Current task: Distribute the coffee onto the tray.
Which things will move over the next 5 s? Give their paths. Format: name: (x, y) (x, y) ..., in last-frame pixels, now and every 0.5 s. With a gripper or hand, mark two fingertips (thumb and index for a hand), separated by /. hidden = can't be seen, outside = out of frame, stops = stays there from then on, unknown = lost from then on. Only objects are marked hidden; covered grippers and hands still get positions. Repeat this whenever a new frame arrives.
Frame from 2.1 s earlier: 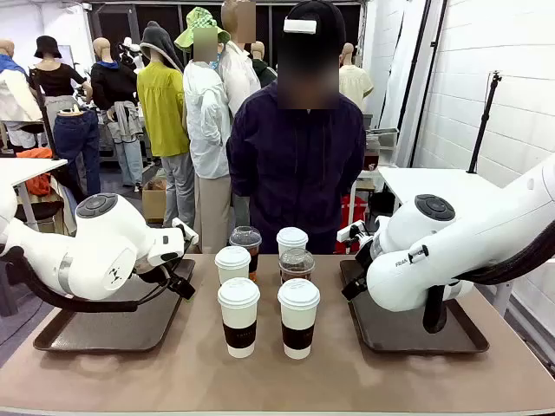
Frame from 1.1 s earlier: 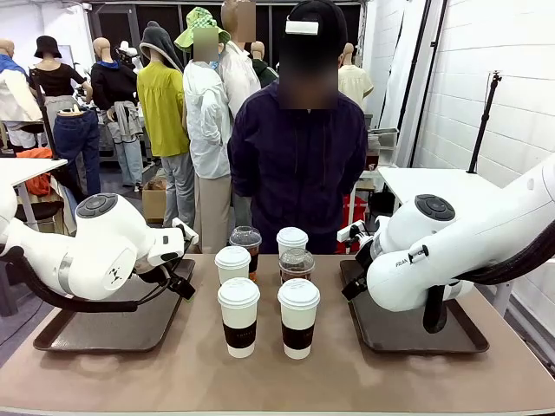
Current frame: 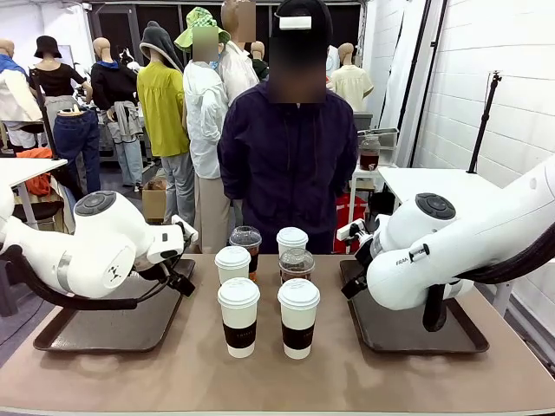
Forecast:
white lidded paper cup with black sleeve: (238, 317) (238, 317) (238, 317) (238, 317) (238, 317) (238, 317) (238, 317) (238, 317) (238, 317) (238, 317) (238, 303)
hand on the left: outside outside outside outside outside outside (214, 248)/(204, 256) (226, 253)/(212, 263) (246, 262)/(227, 275) (257, 277)/(240, 300) (257, 266)/(240, 286)
robot's left gripper: (194, 297)/(170, 281) (184, 265)/(159, 249) (179, 255)/(152, 239) (180, 245)/(155, 232) (181, 220)/(160, 209) (186, 216)/(167, 208) stops
robot's right gripper: (370, 279)/(346, 295) (373, 248)/(350, 263) (380, 234)/(358, 250) (383, 228)/(364, 241) (385, 213)/(370, 225) (379, 214)/(366, 225) (381, 214)/(368, 226) (382, 214)/(368, 226) (381, 210)/(367, 223) (374, 207)/(362, 220) (362, 219)/(360, 232)

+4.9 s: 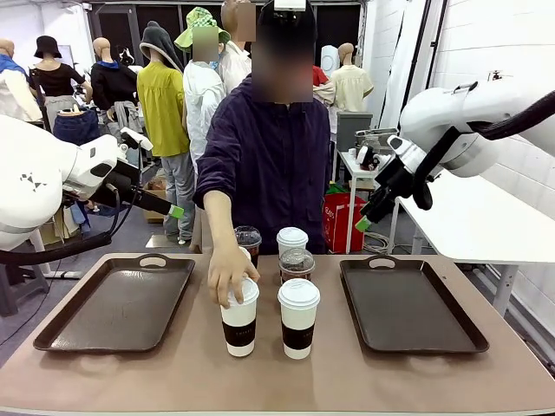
white lidded paper cup with black sleeve: (238, 315) (238, 251) (207, 177) (151, 224) (95, 272) (93, 276) stops
hand on the left: (258, 280)/(240, 303) (254, 211)/(241, 218) (219, 144)/(194, 155) (165, 196)/(137, 200) (111, 248)/(80, 244) (109, 253)/(73, 246) (251, 218)/(246, 221) outside outside outside outside
robot's right gripper: (363, 216)/(358, 228) (357, 224)/(359, 239) (353, 227)/(355, 242) (352, 227)/(354, 242) (344, 241)/(347, 256) (338, 250)/(341, 266) (335, 265)/(339, 282) (335, 266)/(340, 282) (328, 272)/(333, 287) (319, 275)/(323, 291) (313, 278)/(317, 294)

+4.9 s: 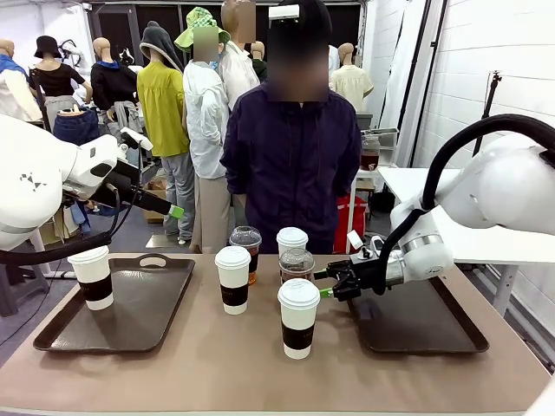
white lidded paper cup with black sleeve: (233, 279) (233, 279) (233, 279) (233, 279) (233, 279) (217, 267) (180, 235) (135, 225) (116, 248) (113, 252) (113, 252)
clear dome-lidded cup of iced coffee: (297, 281) (297, 281) (297, 281) (297, 281) (296, 281) (305, 277) (328, 267) (356, 260) (375, 272) (382, 282) (384, 293)
hand on the left: outside outside (212, 226)/(205, 235) (234, 236)/(217, 247) (250, 247)/(227, 260) (236, 241)/(211, 250) (197, 213)/(169, 212) (150, 204)/(121, 199) (130, 228)/(96, 227) (140, 232)/(98, 221) (206, 247)/(188, 248)
robot's right gripper: (314, 278)/(318, 294) (310, 274)/(313, 290) (302, 275)/(306, 291) (294, 276)/(298, 293) (290, 277)/(294, 293) (290, 278)/(293, 291) (313, 267)/(317, 279) (349, 257)/(354, 268) (366, 271)/(372, 283) (374, 279)/(380, 294) (375, 288)/(382, 305)

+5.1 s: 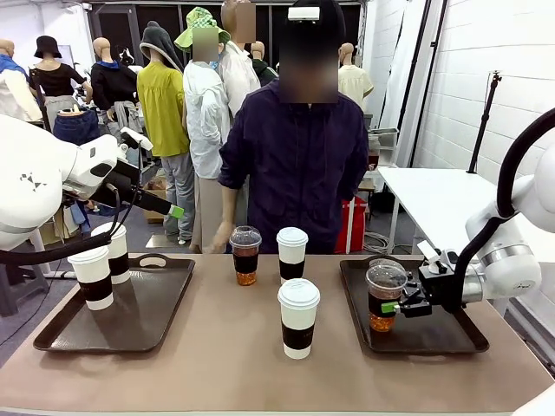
white lidded paper cup with black sleeve: (298, 318) (298, 318) (298, 318) (298, 318) (298, 318) (298, 318) (298, 317) (269, 297) (190, 271) (99, 275) (82, 296)
hand on the left: (222, 251)/(210, 256) (239, 246)/(234, 255) (238, 247)/(232, 256) (234, 247)/(227, 255) (212, 235)/(205, 242) (238, 230)/(223, 245) (304, 264)/(282, 289) (283, 259)/(260, 281) (207, 239)/(179, 246) (123, 251)/(85, 243) (104, 275)/(68, 269)
robot's right gripper: (375, 290)/(382, 307) (375, 292)/(382, 309) (376, 291)/(384, 309) (382, 294)/(389, 311) (398, 302)/(405, 318) (401, 303)/(408, 319) (400, 303)/(408, 319) (402, 301)/(409, 317) (406, 282)/(412, 297) (398, 264)/(405, 277) (381, 248)/(390, 261)

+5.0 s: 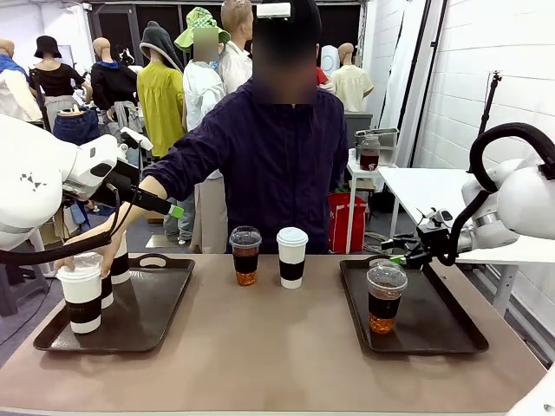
white lidded paper cup with black sleeve: (292, 257) (292, 257) (292, 257) (292, 257) (292, 257) (292, 257) (292, 257) (292, 257) (292, 204) (265, 195) (217, 211)
hand on the left: (104, 275)/(68, 269) (142, 243)/(123, 232) (174, 245)/(160, 241) (206, 248)/(196, 250) (238, 250)/(232, 259) (233, 250)/(227, 258) (228, 249)/(222, 257) (226, 249)/(220, 257) (245, 198)/(240, 207) (275, 177)/(261, 184) (228, 186)/(210, 199)
hand on the right: outside outside outside outside (343, 246)/(348, 256) (318, 248)/(327, 259) (294, 250)/(307, 263) (283, 255)/(297, 263) (283, 200)/(296, 207) (265, 190)/(264, 200) (275, 205)/(274, 223)
robot's right gripper: (381, 248)/(390, 261) (360, 242)/(366, 255) (344, 241)/(349, 253) (341, 249)/(346, 261) (342, 249)/(346, 261) (342, 249)/(346, 261) (342, 249)/(346, 261) (342, 249)/(346, 261) (342, 249)/(346, 261) (342, 249)/(346, 261) (336, 246)/(339, 257)

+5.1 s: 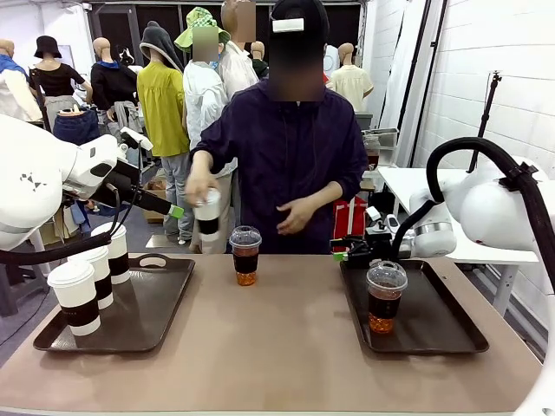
white lidded paper cup with black sleeve: (207, 214) (150, 250) (152, 255) stops
hand on the left: (219, 188)/(199, 202) (166, 231)/(136, 230) (168, 238)/(139, 239) (200, 242)/(181, 247) (232, 245)/(223, 254) (243, 243)/(238, 255) outside outside outside outside outside
hand on the right: (277, 208)/(277, 227) (338, 237)/(343, 250) (341, 237)/(346, 250) (343, 238)/(347, 250) (345, 238)/(349, 250) (344, 237)/(348, 249) outside outside outside outside outside
robot's right gripper: (332, 245)/(335, 257) (315, 245)/(317, 257) (308, 245)/(310, 258) (309, 245)/(310, 257) (298, 247)/(299, 259) (283, 250)/(284, 262) (271, 251)/(271, 263) (260, 253)/(261, 264) (254, 255)/(255, 266) (249, 256)/(250, 267) (242, 257)/(244, 267)

